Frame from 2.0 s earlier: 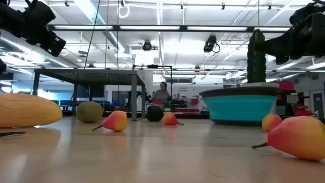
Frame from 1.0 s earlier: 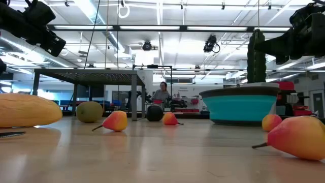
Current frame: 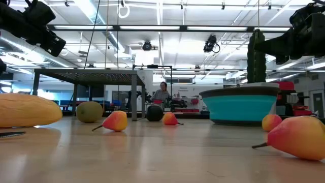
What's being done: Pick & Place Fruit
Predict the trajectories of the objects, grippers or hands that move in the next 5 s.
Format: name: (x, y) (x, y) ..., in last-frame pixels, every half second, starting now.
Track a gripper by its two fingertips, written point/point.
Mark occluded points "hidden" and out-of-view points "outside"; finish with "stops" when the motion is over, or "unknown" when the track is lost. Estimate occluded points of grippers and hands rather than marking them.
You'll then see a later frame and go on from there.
robot's left gripper: (58, 43)/(60, 44) (58, 43)/(60, 44) (58, 43)/(60, 44) (58, 43)/(60, 44) (60, 42)/(61, 43) (78, 23)/(79, 21) (88, 39)/(89, 37) (98, 34)/(97, 31) (106, 13)/(106, 11) (113, 14)/(113, 12) outside
robot's right gripper: (254, 47)/(254, 47) (254, 47)/(254, 47) (254, 47)/(254, 47) (254, 47)/(254, 47) (254, 47)/(254, 47) (254, 47)/(254, 47) (254, 46)/(254, 47) (254, 46)/(254, 46) (245, 40)/(245, 40) (220, 52)/(220, 52) (209, 66)/(210, 67)

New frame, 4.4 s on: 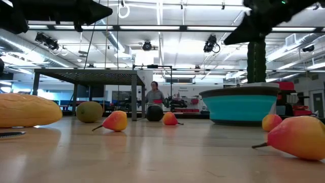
teal and grey colander: (240, 105) (240, 105) (240, 105) (242, 104) (244, 103) (247, 102) (241, 94) (218, 71) (197, 55) (191, 52) (184, 43)
robot's left gripper: (112, 11)/(112, 10) (103, 3)/(103, 1) outside outside outside outside (98, 3)/(97, 1) outside outside (164, 6)/(152, 1) (169, 31)/(161, 26)
robot's right gripper: (222, 45)/(222, 45) (210, 65)/(211, 66) (202, 79)/(209, 81) (207, 91)/(214, 91) (219, 101)/(225, 99) (232, 111)/(234, 109) (233, 104)/(233, 103) (224, 77)/(224, 77) (221, 72)/(221, 72) (216, 72)/(216, 72) (207, 62)/(207, 62)

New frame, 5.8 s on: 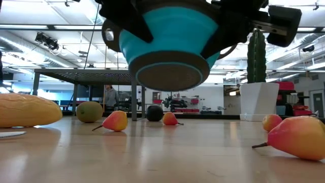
teal and grey colander: (170, 43) (160, 51) (161, 40) (155, 26) (135, 39) (115, 51) (104, 49) (93, 51) (83, 54) (80, 54) (79, 55)
robot's left gripper: (155, 45)/(154, 44) (151, 47)/(151, 47) (151, 40)/(151, 40) (152, 2)/(152, 2) (126, 34)/(126, 34) (119, 53)/(119, 53) (112, 51)/(112, 52) (94, 56)/(94, 56) (93, 59)/(93, 59) (87, 59)/(87, 59) (89, 59)/(89, 60)
robot's right gripper: (199, 56)/(199, 56) (192, 55)/(183, 47) (206, 38)/(200, 28) (238, 63)/(232, 57) (224, 76)/(223, 69) (218, 81)/(220, 75) stops

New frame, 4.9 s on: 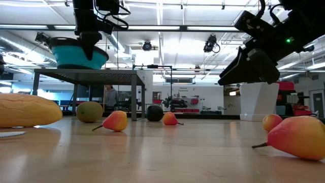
olive-green kiwi: (89, 112) (89, 112) (89, 112) (89, 112) (89, 112) (89, 112) (89, 112) (89, 112) (89, 112) (84, 111) (94, 102)
robot's left gripper: (89, 59)/(89, 60) (89, 58)/(91, 60) (100, 30)/(104, 29) (99, 35)/(102, 32) (80, 62)/(86, 62) (76, 81)/(86, 82) (79, 82)/(98, 82) (77, 100)/(101, 98) (81, 114)/(104, 110) (76, 118)/(94, 117) (93, 107)/(105, 105)
robot's right gripper: (218, 83)/(220, 77) (218, 83)/(220, 77) (216, 81)/(219, 76) (214, 80)/(217, 78) (199, 35)/(201, 40) outside outside/(199, 1) outside/(202, 1) outside/(203, 1) stops

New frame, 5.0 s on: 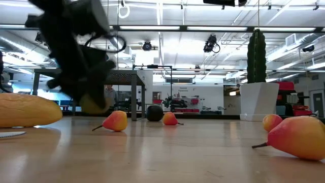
olive-green kiwi: (94, 102) (92, 63) (90, 23) (88, 27) (87, 29) hidden hidden hidden hidden hidden hidden
robot's left gripper: (93, 107)/(105, 105) (124, 24)/(133, 16) (85, 25)/(95, 26) (82, 30)/(92, 34) (81, 33)/(93, 37) (95, 34)/(110, 34) (103, 16)/outside (40, 44)/(33, 31) (46, 54)/(36, 55) (54, 58)/(51, 58) (48, 59)/(43, 65)

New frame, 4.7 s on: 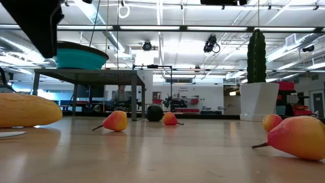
golden bread loaf: (19, 110) (19, 110) (22, 110) (25, 110) (27, 110) (30, 108) (41, 95) (86, 39) (98, 18) (89, 29) hidden
robot's left gripper: (52, 55)/(46, 58) (28, 75)/(19, 82) (12, 94)/(15, 91) (8, 110)/(11, 110) (6, 117)/(14, 118) (9, 117)/(12, 118) (18, 105)/(20, 101) (77, 33)/(82, 30) (87, 23)/(95, 24) (75, 31)/(85, 35) (70, 42)/(79, 45)

